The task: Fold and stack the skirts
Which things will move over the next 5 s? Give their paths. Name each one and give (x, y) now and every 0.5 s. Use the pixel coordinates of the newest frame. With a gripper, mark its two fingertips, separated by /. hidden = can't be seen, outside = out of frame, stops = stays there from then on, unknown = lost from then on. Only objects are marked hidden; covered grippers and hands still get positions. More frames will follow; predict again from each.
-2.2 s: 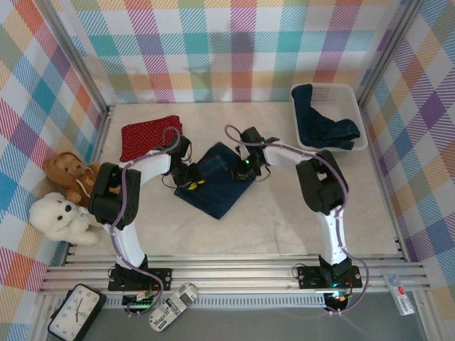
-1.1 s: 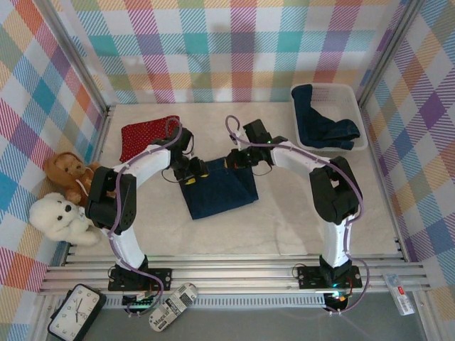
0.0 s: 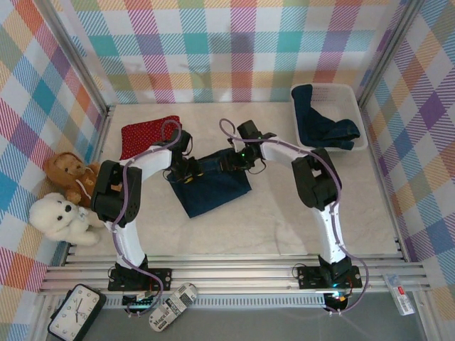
robot's left gripper: (191, 179)/(199, 175) (197, 176)/(206, 174) (197, 176)/(206, 174) (196, 176)/(205, 174) (193, 176)/(202, 174) (172, 182)/(188, 174) (176, 195)/(189, 185) (177, 196)/(188, 186) (176, 195)/(193, 184) (179, 194)/(187, 192) (182, 188)/(182, 188)
robot's right gripper: (223, 168)/(232, 168) (237, 197)/(239, 197) (227, 179)/(236, 182) (223, 176)/(232, 178) (226, 172)/(227, 172) (222, 168)/(240, 170) (203, 180)/(220, 184) (202, 176)/(220, 182) stops

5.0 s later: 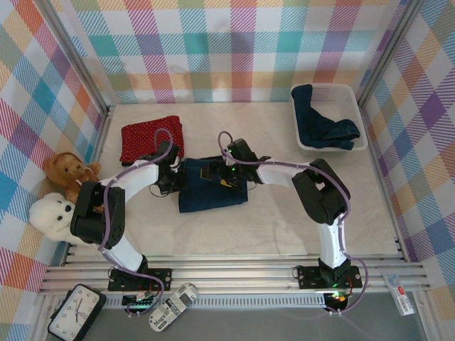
folded dark denim skirt: (212, 184) (206, 165) (190, 152) (172, 144) (176, 147) (168, 141) (151, 133) (141, 139) stops
red polka-dot skirt: (152, 139) (152, 139) (151, 139) (148, 139) (144, 138) (142, 138) (139, 138) (132, 138) stops
robot's left gripper: (182, 188)/(182, 188) (185, 149)/(185, 149) (166, 129)/(166, 129) (139, 130)/(139, 130) (155, 144)/(155, 144) (148, 118)/(148, 118) (131, 117)/(131, 117) (89, 140)/(110, 127) (119, 150)/(137, 131) (124, 158)/(141, 140) (127, 156)/(143, 138)
robot's right gripper: (204, 176)/(222, 182) (231, 159)/(250, 168) (233, 161)/(253, 170) (233, 164)/(252, 172) (226, 163)/(244, 171) (224, 162)/(242, 170) (225, 163)/(243, 171) (244, 153)/(266, 156) (323, 129)/(348, 136) (334, 140)/(354, 149) (340, 131)/(340, 131)

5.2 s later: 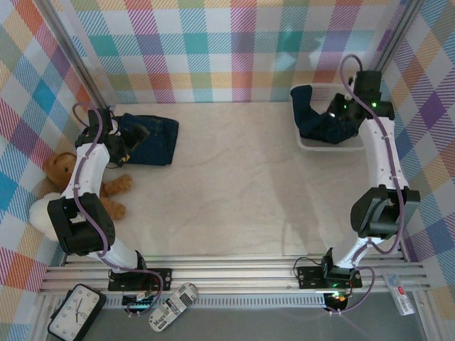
button-front denim skirt: (321, 120) (280, 104) (269, 110) (267, 122) (266, 134) (263, 136) (253, 134) (239, 135) (248, 156) (245, 170) (245, 170)
robot's left gripper: (130, 155)/(146, 136) (135, 150)/(154, 134) (150, 145)/(170, 132) (212, 162)/(233, 164) (241, 158)/(264, 159) (244, 154)/(255, 154) (210, 130)/(210, 130) (200, 95)/(200, 95) (209, 101)/(220, 101) (195, 144)/(218, 140) (193, 140)/(208, 137)
robot's right gripper: (334, 108)/(334, 108) (281, 40)/(281, 40) (267, 55)/(267, 55) (264, 81)/(264, 81) (263, 85)/(263, 86) (263, 87)/(263, 87) (275, 82)/(275, 82) (285, 84)/(285, 84) (275, 96)/(285, 101) (253, 129)/(272, 138) (242, 152)/(261, 161)

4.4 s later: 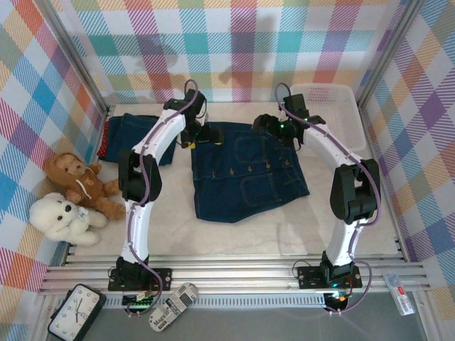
button-front denim skirt: (245, 170) (245, 170) (245, 170) (239, 165) (227, 154) (215, 146) (215, 146) (230, 146) (241, 153) (240, 163) (240, 165)
robot's left gripper: (196, 146)/(218, 143) (194, 142)/(211, 139) (188, 134)/(202, 132) (199, 129)/(199, 129) (192, 85)/(197, 84) (177, 123)/(199, 116) (185, 170)/(210, 171) (187, 178)/(208, 186) (168, 179)/(189, 180) (180, 183)/(203, 178) (216, 180)/(236, 173)
robot's right gripper: (256, 128)/(275, 138) (243, 148)/(262, 158) (242, 156)/(261, 166) (244, 156)/(263, 166) (253, 156)/(273, 164) (256, 161)/(274, 172) (260, 165)/(265, 169) (266, 147)/(266, 147) (283, 188)/(287, 192) (278, 185)/(297, 200) (258, 176)/(276, 189)

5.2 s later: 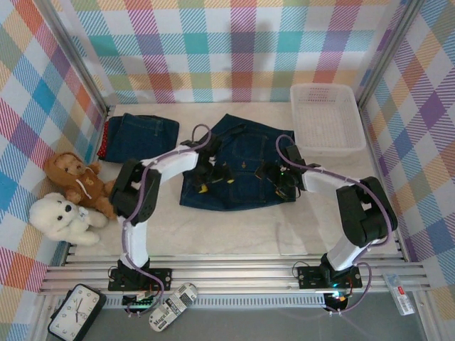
button-front denim skirt: (240, 166) (240, 171) (240, 171) (239, 169) (238, 167) (235, 167) (230, 168) stops
robot's left gripper: (207, 189)/(229, 181) (195, 191)/(218, 182) (240, 150)/(259, 142) (221, 128)/(239, 122) (178, 109)/(197, 101) (210, 129)/(227, 118) (198, 143)/(217, 133) (178, 136)/(199, 127) (181, 152)/(195, 146) (184, 157)/(193, 154) (186, 156)/(186, 156)
robot's right gripper: (259, 176)/(276, 191) (262, 178)/(278, 194) (261, 177)/(277, 194) (261, 179)/(277, 195) (264, 180)/(281, 196) (269, 181)/(287, 196) (265, 181)/(281, 197) (275, 176)/(292, 192) (279, 183)/(297, 199) stops

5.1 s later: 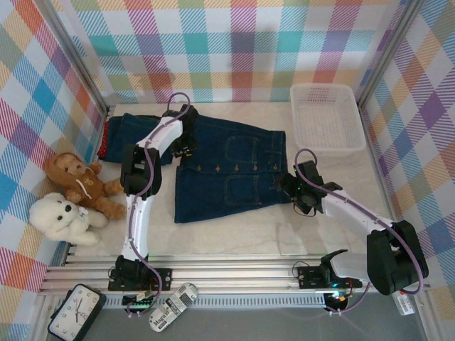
button-front denim skirt: (227, 168) (227, 168) (227, 168) (227, 168) (227, 168) (228, 168) (227, 166) (225, 162) stops
robot's left gripper: (180, 156)/(185, 155) (149, 164)/(171, 156) (161, 222)/(178, 205) (175, 229)/(185, 213) (181, 223)/(187, 215) (182, 223)/(183, 222) (176, 215)/(176, 215) (163, 186)/(163, 186) (174, 131)/(175, 131) (179, 127)/(181, 126) (184, 135)/(204, 124)
robot's right gripper: (279, 185)/(297, 201) (281, 190)/(293, 202) (281, 193)/(290, 203) (284, 197)/(284, 198) (284, 198)/(284, 198) (284, 199)/(284, 199) (281, 204)/(282, 204) (284, 189)/(284, 189) (284, 154)/(284, 154) (278, 146)/(281, 149) (258, 128)/(274, 145)

